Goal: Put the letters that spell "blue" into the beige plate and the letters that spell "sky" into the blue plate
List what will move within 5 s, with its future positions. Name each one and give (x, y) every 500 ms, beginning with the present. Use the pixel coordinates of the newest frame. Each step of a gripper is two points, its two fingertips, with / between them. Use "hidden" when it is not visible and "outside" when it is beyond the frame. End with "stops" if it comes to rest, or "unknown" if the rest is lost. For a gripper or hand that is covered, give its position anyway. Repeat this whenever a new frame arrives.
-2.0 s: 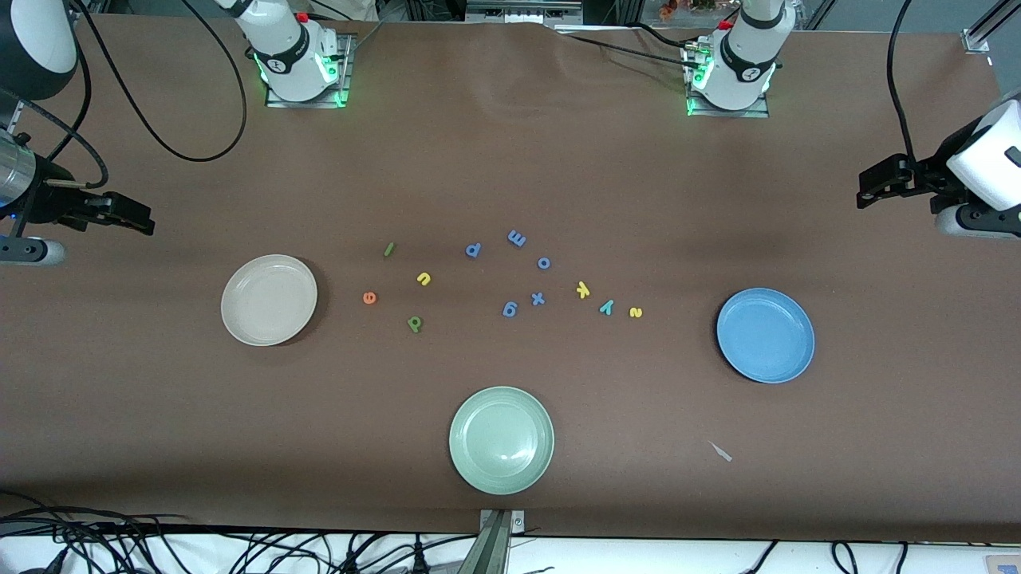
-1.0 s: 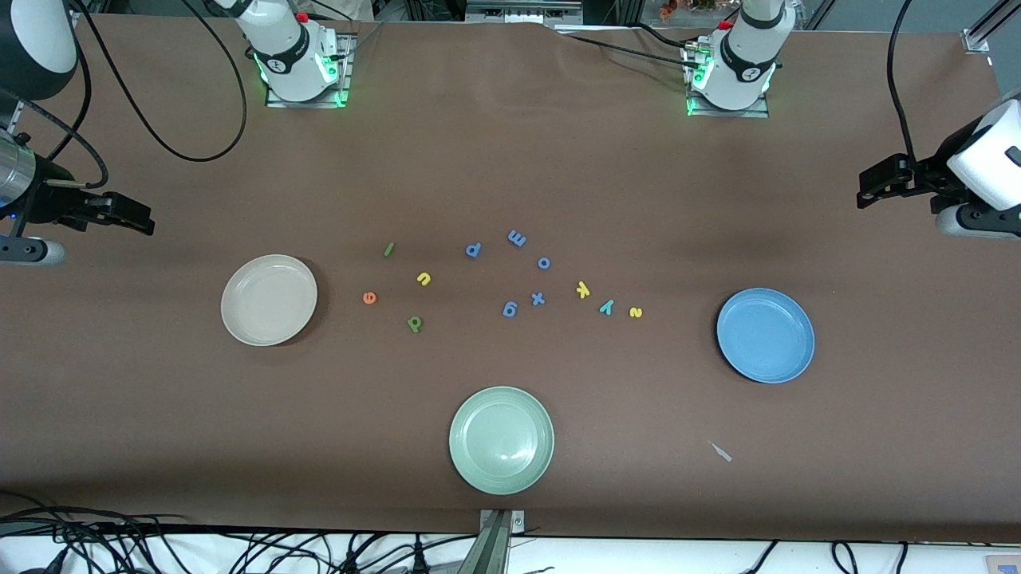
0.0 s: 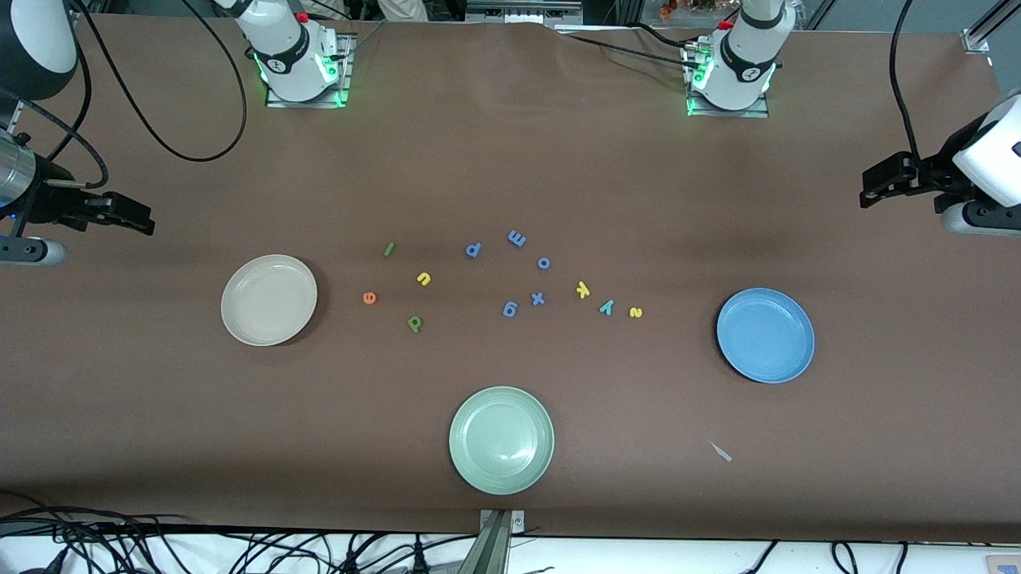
robot's left gripper: (864, 200)/(932, 205) (864, 200)/(932, 205) (866, 200)/(934, 205) (872, 202)/(941, 205) (836, 224)/(899, 230) (767, 255)/(825, 267) (687, 291)/(738, 306) (637, 291)/(679, 304) (638, 300)/(677, 310) (624, 315)/(663, 322) (622, 309)/(659, 315)
robot's right gripper: (90, 226)/(150, 230) (90, 226)/(150, 230) (90, 226)/(151, 230) (104, 229)/(164, 231) (190, 254)/(245, 248) (277, 280)/(326, 280) (331, 266)/(374, 274) (357, 248)/(395, 261) (363, 237)/(398, 252) (376, 238)/(407, 252) (389, 246)/(398, 250)

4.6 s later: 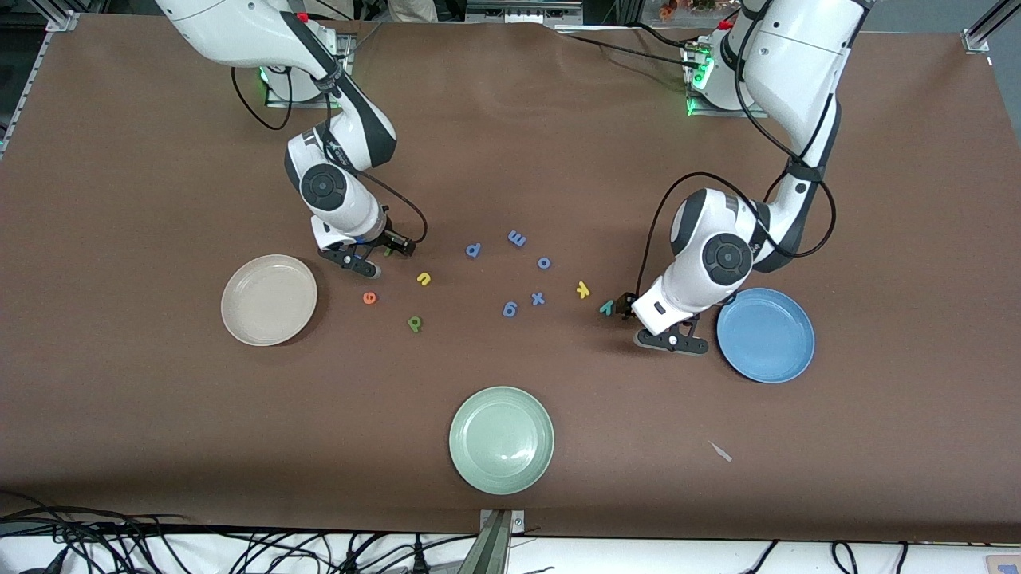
green letter l: hidden (389, 249) hidden hidden hidden hidden hidden hidden (287, 303) stops
robot's left gripper: (624, 315)/(663, 322) (621, 309)/(658, 315) (619, 307)/(651, 312) (630, 311)/(642, 313) (665, 313)/(677, 315) (743, 298)/(756, 301) (723, 296)/(761, 305) (631, 291)/(669, 298) (592, 308)/(629, 311) (586, 308)/(622, 311) (587, 308)/(621, 311)
robot's right gripper: (377, 239)/(406, 251) (389, 247)/(397, 250) (387, 251)/(390, 253) (330, 267)/(334, 268) (281, 286)/(286, 287) (285, 297)/(320, 301) (337, 288)/(378, 294) (349, 291)/(389, 297) (355, 290)/(386, 294) (367, 293)/(376, 294) (363, 296)/(374, 297)

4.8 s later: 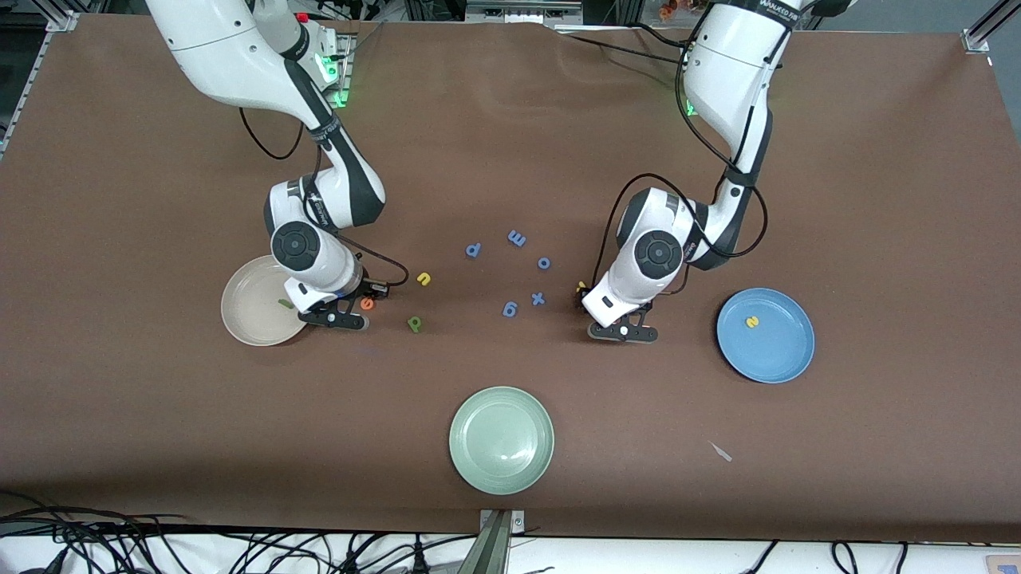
teal letter y: hidden hidden hidden (676, 349) (676, 349) (676, 349) hidden hidden (676, 349) (676, 349) (698, 343)
robot's left gripper: (585, 307)/(621, 311) (597, 310)/(615, 313) (601, 312)/(614, 314) (693, 311)/(708, 316) (721, 301)/(741, 308) (665, 315)/(695, 323) (657, 331)/(687, 339) (659, 339)/(689, 346) (660, 338)/(687, 345) (669, 342)/(680, 345) (675, 338)/(686, 340)
robot's right gripper: (365, 295)/(374, 296) (355, 296)/(381, 300) (345, 299)/(381, 305) (348, 300)/(380, 306) (354, 303)/(376, 307) (358, 305)/(374, 308) (360, 306)/(371, 308) (359, 303)/(371, 305) (300, 304)/(313, 303) (257, 302)/(281, 299) (309, 293)/(352, 296)

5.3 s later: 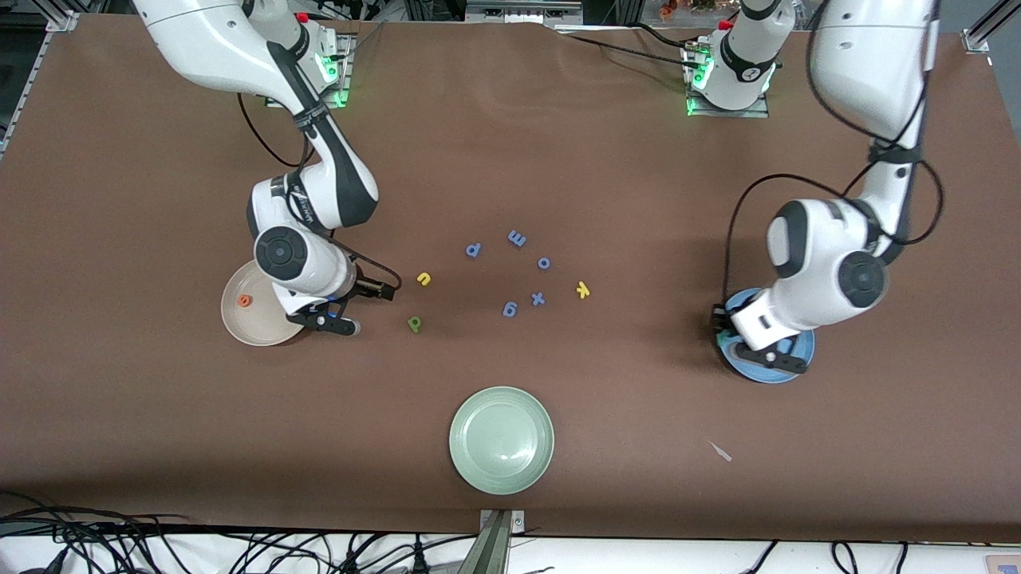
yellow letter u: (423, 277) (423, 277) hidden hidden hidden hidden hidden hidden hidden hidden (265, 289)
teal letter y: (724, 336) hidden hidden (750, 305) stops
robot's left gripper: (717, 328)/(729, 331) (752, 311)/(773, 318) (666, 309)/(700, 317) (607, 314)/(641, 315) (580, 313)/(614, 312) (577, 311)/(610, 311) (571, 309)/(604, 308) (568, 305)/(601, 304) (566, 296)/(593, 295) (564, 291)/(588, 290) (572, 289)/(583, 289)
robot's right gripper: (344, 285)/(384, 295) (388, 276)/(422, 296) (415, 274)/(446, 296) (413, 267)/(444, 289) (421, 272)/(436, 283) (425, 274)/(433, 281) (402, 278)/(411, 283) (315, 282)/(326, 283) (262, 289)/(283, 291) (307, 294)/(351, 298) (373, 297)/(415, 301)

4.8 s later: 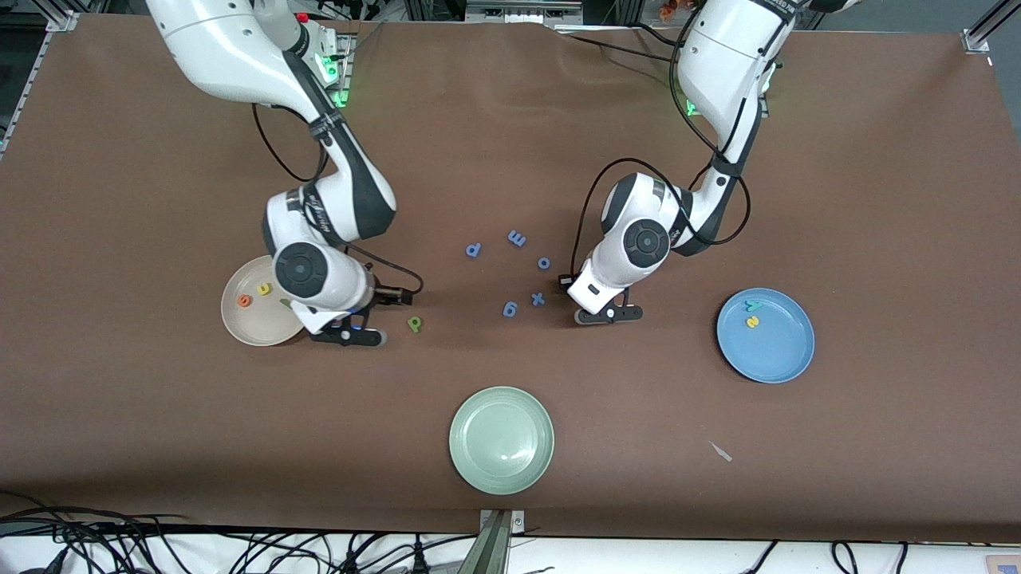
yellow letter k: hidden hidden (712, 316) (745, 318) (731, 324) stops
robot's left gripper: (571, 289)/(582, 288) (605, 308)/(617, 308) (704, 309)/(716, 312) (742, 311)/(759, 317) (731, 295)/(772, 308) (788, 271)/(839, 286) (818, 199)/(880, 207) (848, 169)/(915, 170) stops
robot's right gripper: (356, 297)/(399, 300) (391, 299)/(432, 301) (395, 311)/(436, 310) (398, 316)/(433, 315) (409, 316)/(422, 316) (411, 317)/(420, 317) (404, 316)/(430, 316) (395, 318)/(431, 314) (393, 320)/(430, 315) stops

